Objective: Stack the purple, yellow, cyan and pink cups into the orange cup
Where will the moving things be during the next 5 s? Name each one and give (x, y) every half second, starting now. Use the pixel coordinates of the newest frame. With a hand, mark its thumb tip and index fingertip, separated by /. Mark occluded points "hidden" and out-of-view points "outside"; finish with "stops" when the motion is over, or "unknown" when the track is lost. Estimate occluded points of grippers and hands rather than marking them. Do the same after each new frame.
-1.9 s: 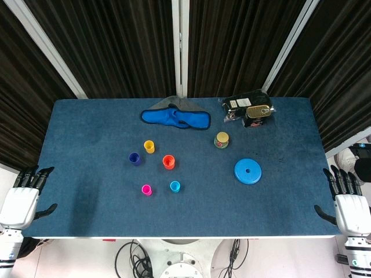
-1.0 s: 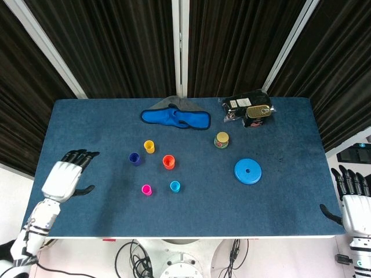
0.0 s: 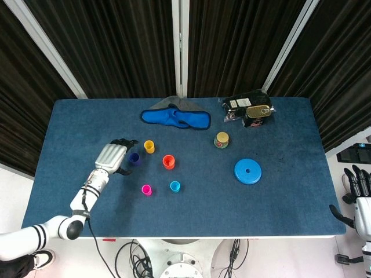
purple cup: (135, 159) (135, 159) (135, 159) (136, 159) (144, 157) (162, 155) (168, 159) stops
left robot hand: (131, 172)/(138, 142) (134, 171)/(139, 147) (135, 168)/(140, 148) (137, 165)/(141, 151) (144, 164)/(148, 149) (162, 162)/(168, 147) (169, 165)/(176, 149) (167, 163)/(177, 142) (157, 157)/(166, 135) (147, 154)/(155, 134) (146, 154)/(154, 135)

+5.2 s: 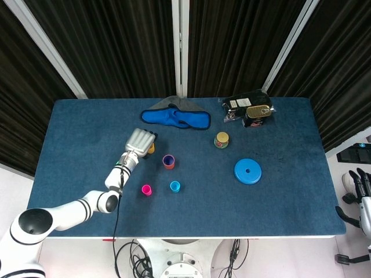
yellow cup: (150, 147) (150, 147) (155, 147) (168, 156) (168, 159) (169, 160) (169, 160) (169, 160) (169, 160) (169, 160) hidden
cyan cup: (175, 186) (175, 186) (175, 186) (175, 186) (175, 186) (175, 186) (175, 186) hidden (175, 186) (175, 186) (171, 180)
left robot hand: (148, 154)/(157, 137) (151, 153)/(157, 140) (157, 152)/(161, 139) (172, 162)/(174, 146) (169, 164)/(174, 149) (168, 167)/(181, 143) (173, 188)/(188, 169) (174, 195)/(192, 178) (174, 194)/(191, 178) (174, 193)/(187, 179) (172, 186)/(182, 172)

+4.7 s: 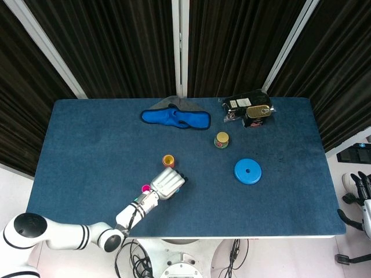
cyan cup: (175, 186) (169, 177) (166, 168) (170, 160) stops
left robot hand: (175, 193)/(187, 180) (170, 183)/(180, 168) (168, 174)/(175, 157) (173, 167)/(178, 150) (172, 165)/(176, 148) (168, 168)/(176, 147) (155, 179)/(168, 154) (139, 196)/(152, 172) (144, 198)/(156, 178) (146, 197)/(155, 182) (147, 196)/(156, 182)
right robot hand: (339, 210)/(352, 174) (338, 210)/(351, 174) (338, 209)/(350, 173) (337, 209)/(350, 173) (339, 209)/(352, 173) (338, 209)/(351, 173) (336, 209)/(348, 173) (333, 209)/(343, 173) stops

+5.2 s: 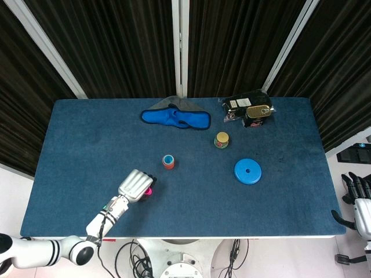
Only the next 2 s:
pink cup: (147, 190) (149, 172) (159, 162) (166, 158) (168, 159)
left robot hand: (148, 196)/(155, 182) (152, 177)/(156, 163) (162, 168)/(165, 153) (169, 164)/(172, 149) (169, 163)/(176, 145)

